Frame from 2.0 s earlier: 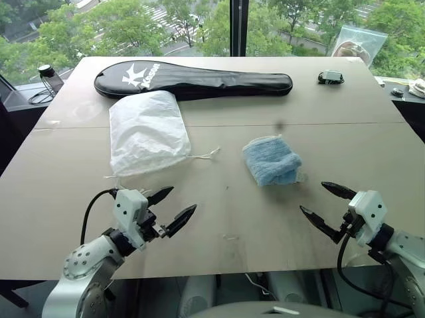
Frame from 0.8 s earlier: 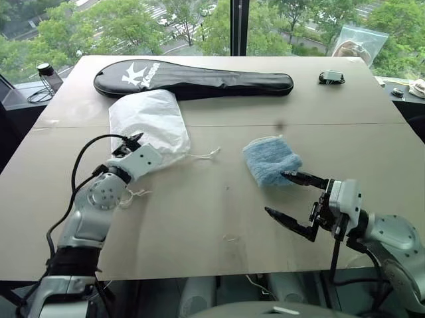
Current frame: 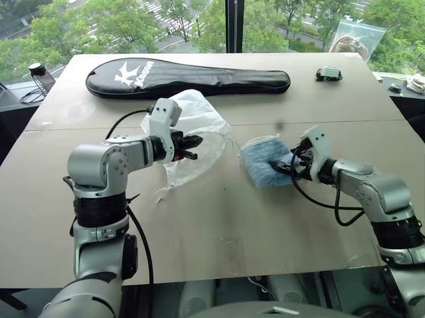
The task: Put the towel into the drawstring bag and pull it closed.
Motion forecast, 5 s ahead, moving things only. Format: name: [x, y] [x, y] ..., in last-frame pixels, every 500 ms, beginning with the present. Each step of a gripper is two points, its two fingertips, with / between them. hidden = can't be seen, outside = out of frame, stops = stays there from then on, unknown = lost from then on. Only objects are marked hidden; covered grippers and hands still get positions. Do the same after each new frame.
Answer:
white drawstring bag: [187, 134] [192, 134] [199, 130] [189, 116] [182, 103] [200, 92] [203, 85] [207, 134] [202, 134] [204, 133] [218, 129]
blue towel: [270, 162] [264, 162] [241, 178] [233, 163] [234, 152] [231, 145] [241, 143] [250, 194] [245, 190] [242, 190] [226, 163]
left gripper: [202, 138]/[203, 140] [209, 134]/[209, 137] [217, 133]/[217, 136] [219, 145]/[219, 147] [218, 130]/[218, 132] [224, 139]/[224, 141] [224, 139]/[224, 141] [212, 139]/[212, 142] [195, 139]/[203, 152] [197, 140]/[201, 145] [219, 142]/[220, 144]
right gripper: [269, 162]/[272, 166] [264, 165]/[265, 168] [245, 180]/[246, 183] [230, 162]/[231, 164] [235, 151]/[236, 154] [235, 145]/[236, 148] [246, 144]/[246, 146] [259, 200]/[259, 202] [252, 196]/[252, 198] [249, 195]/[249, 198] [234, 160]/[234, 162]

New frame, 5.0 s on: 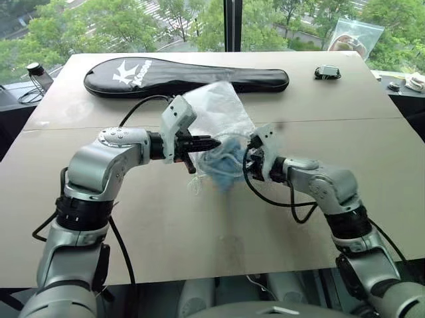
white drawstring bag: [218, 129] [212, 129] [209, 142] [205, 144] [207, 142] [207, 142] [207, 142] [209, 141] [212, 140] [212, 140] [219, 105]
blue towel: [225, 161] [225, 157] [225, 154] [219, 153] [218, 151] [218, 151] [218, 151] [219, 150] [220, 149] [220, 149] [223, 108]
left gripper: [220, 142]/[221, 144] [227, 145]/[227, 147] [234, 150]/[234, 152] [227, 146]/[227, 148] [226, 141]/[226, 143] [225, 141]/[225, 143] [228, 140]/[228, 142] [213, 160]/[218, 168] [195, 184]/[206, 200] [205, 186]/[215, 197] [161, 123]/[165, 127]
right gripper: [232, 157]/[232, 160] [230, 153]/[228, 158] [229, 150]/[227, 157] [254, 151]/[240, 161] [266, 151]/[256, 162] [269, 142]/[262, 150] [256, 133]/[244, 142] [260, 135]/[250, 141] [260, 139]/[257, 142] [262, 140]/[260, 142] [293, 95]/[291, 98]

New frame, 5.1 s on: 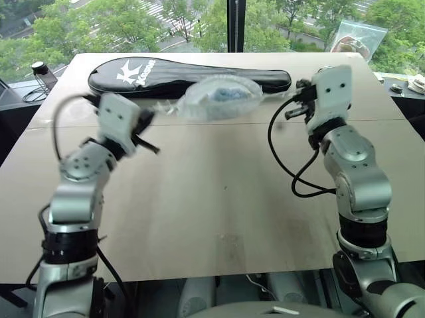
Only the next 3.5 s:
white drawstring bag: [220, 98] [216, 74] [237, 99] [238, 142] [234, 170] stops
blue towel: [223, 100] [214, 120] [234, 117] [236, 145] [230, 170] stops
left gripper: [152, 111]/[155, 113] [97, 12]/[101, 15] [101, 62]/[104, 65] [181, 144]/[186, 149] [171, 179]/[185, 194] [161, 189]/[180, 209] [166, 190]/[185, 210] [171, 191]/[189, 210]
right gripper: [299, 85]/[297, 89] [350, 3]/[348, 7] [385, 46]/[383, 50] [287, 158]/[283, 164] [300, 172]/[282, 192] [311, 164]/[294, 186] [314, 184]/[299, 210] [317, 203]/[305, 235]

